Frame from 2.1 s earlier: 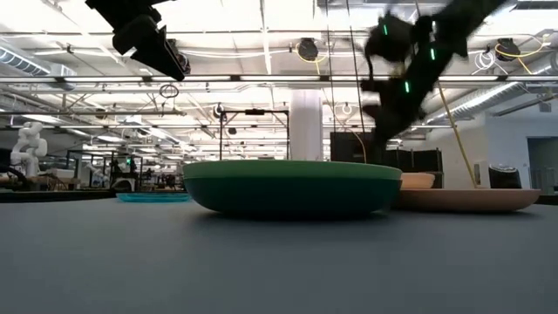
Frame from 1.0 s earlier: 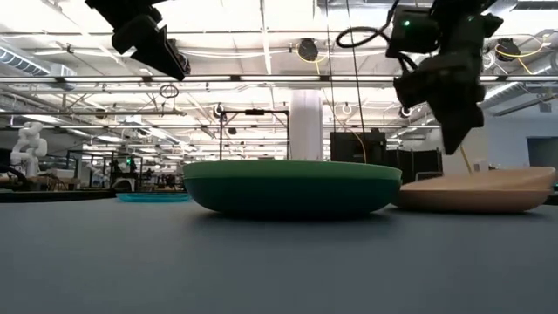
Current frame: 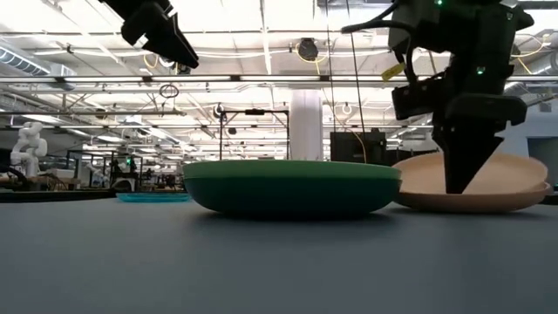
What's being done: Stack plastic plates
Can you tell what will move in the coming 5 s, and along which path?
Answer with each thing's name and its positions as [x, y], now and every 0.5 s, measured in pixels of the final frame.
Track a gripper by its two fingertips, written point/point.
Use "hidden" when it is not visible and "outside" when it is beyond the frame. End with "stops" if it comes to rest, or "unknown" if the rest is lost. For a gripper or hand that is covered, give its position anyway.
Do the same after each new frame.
light peach plastic plate: [469, 178] [464, 160] [487, 179] [504, 185] [493, 192] [485, 177] [482, 131] [520, 191] [518, 197] stops
dusty pink plastic plate: [471, 198] [478, 194] [488, 200] [488, 200] [487, 200] [485, 181] [482, 133] [520, 195] [518, 201] stops
robot's right gripper: [454, 195]/[453, 194] [457, 211]/[458, 209] [554, 183]/[551, 174] [546, 171]/[543, 167] [495, 190]/[489, 186] [493, 196]/[492, 196] [472, 81]/[472, 83] [477, 111]/[478, 113] [513, 147]/[512, 148] outside outside

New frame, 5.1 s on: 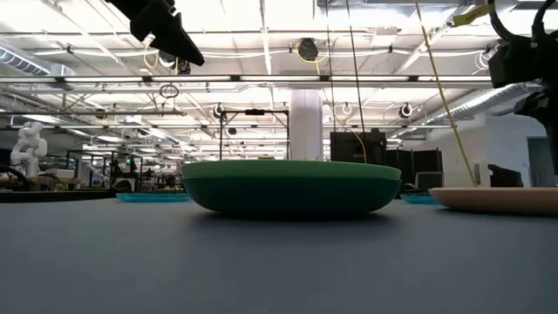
light peach plastic plate: [518, 197] [518, 197] [500, 181] [501, 162] [491, 179] [481, 196] [481, 196] [481, 196] [481, 196] [481, 194] [480, 188]
dusty pink plastic plate: [518, 201] [518, 201] [500, 187] [500, 167] [490, 183] [481, 200] [481, 200] [481, 200] [481, 200] [481, 197] [480, 191]
robot's right gripper: outside outside outside outside [515, 160]/[515, 160] [503, 150]/[499, 149] [462, 180]/[463, 179] [437, 183]/[443, 184] [432, 172]/[446, 178] [433, 197]/[445, 200] [438, 177]/[439, 177]

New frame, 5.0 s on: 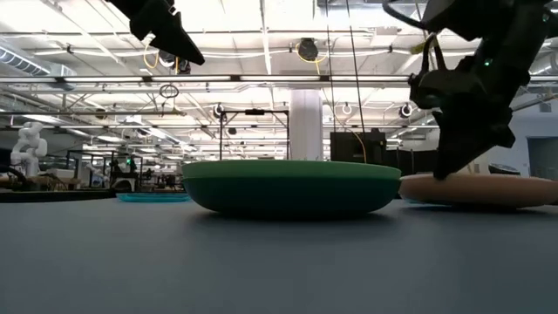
light peach plastic plate: [480, 188] [499, 181] [407, 141] [316, 102] [225, 63] [134, 93] [87, 153] [73, 176] [72, 191] [74, 203] [74, 206]
dusty pink plastic plate: [480, 191] [493, 201] stops
robot's left gripper: [203, 58]/[204, 62] [205, 56]/[207, 59] [208, 53]/[211, 54] [207, 43]/[212, 42] outside outside outside outside outside outside outside
robot's right gripper: [438, 177]/[439, 177] [476, 172]/[476, 172] [442, 132]/[442, 132] [371, 58]/[371, 58] [235, 20]/[235, 20] [142, 59]/[142, 59] [89, 125]/[90, 124] [114, 107]/[117, 108] [284, 65]/[282, 69] [441, 134]/[439, 139] [483, 186]/[475, 184]

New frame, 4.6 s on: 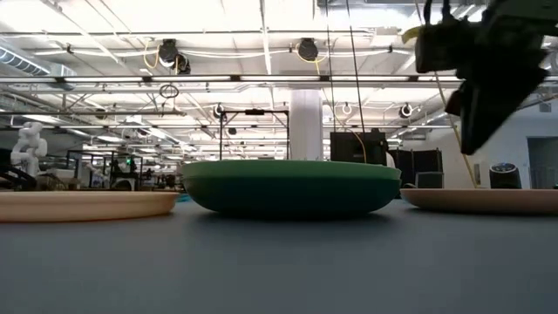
light peach plastic plate: [74, 206] [74, 206] [74, 206] [74, 206] [74, 206] [74, 206] [74, 206] [75, 200] [76, 191] [77, 190] [92, 179]
dusty pink plastic plate: [488, 201] [488, 201] [436, 190] [370, 176] [304, 162] [291, 160] stops
robot's left gripper: outside outside outside outside outside outside [162, 72]/[172, 71] [166, 135]/[157, 136] [138, 186]/[129, 189] [122, 205]/[117, 208] [106, 191]/[105, 192]
robot's right gripper: [466, 143]/[461, 149] [484, 197]/[477, 193] [486, 179]/[485, 178] [367, 92]/[366, 92] [341, 96]/[337, 98] [370, 122]/[363, 121] [353, 27]/[350, 30] [368, 2]/[363, 6] [374, 10]/[369, 15] stops

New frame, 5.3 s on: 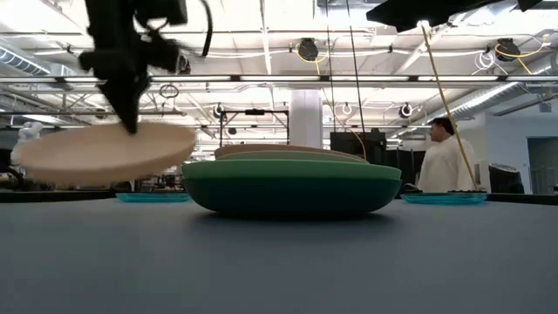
light peach plastic plate: [105, 154] [255, 72] [278, 136] [279, 136] [283, 142] [287, 149] [290, 154] stops
robot's left gripper: [130, 138]/[129, 138] [231, 80]/[231, 80] [247, 118]/[249, 117] [248, 118]/[250, 117] [247, 119]/[249, 117] [243, 122]/[246, 120] [242, 122]/[242, 122] [228, 144]/[226, 145] [214, 116]/[213, 117] [208, 85]/[207, 85] [204, 88]/[204, 89]
robot's right gripper: [374, 11]/[369, 15] [374, 11]/[368, 15] [375, 13]/[369, 17] [375, 13]/[369, 17] [375, 13]/[369, 17] [375, 13]/[369, 17] [373, 66]/[374, 68] [353, 117]/[358, 120] [335, 129]/[342, 133] [356, 177]/[367, 178] [355, 198]/[366, 199]

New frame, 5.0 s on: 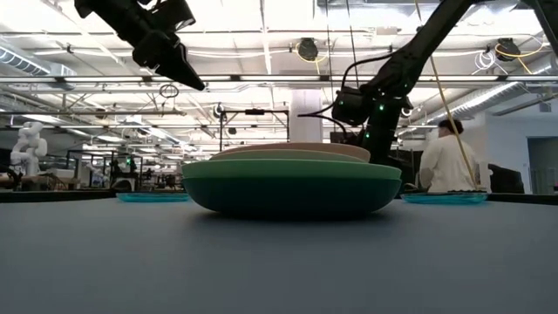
translucent blue plastic plate: [444, 199] [444, 199] [444, 199] [444, 199] [444, 199] [444, 199] [444, 199] [444, 199] [442, 199] [404, 182] [358, 160]
robot's right gripper: [355, 198]/[366, 199] [358, 198]/[361, 199] [353, 170]/[353, 170] [340, 121]/[340, 121] [320, 127]/[323, 131] [349, 146]/[356, 148] [400, 173]/[410, 172] [408, 202]/[417, 199] [411, 201]/[412, 201] [368, 159]/[368, 159] [309, 107]/[309, 107]

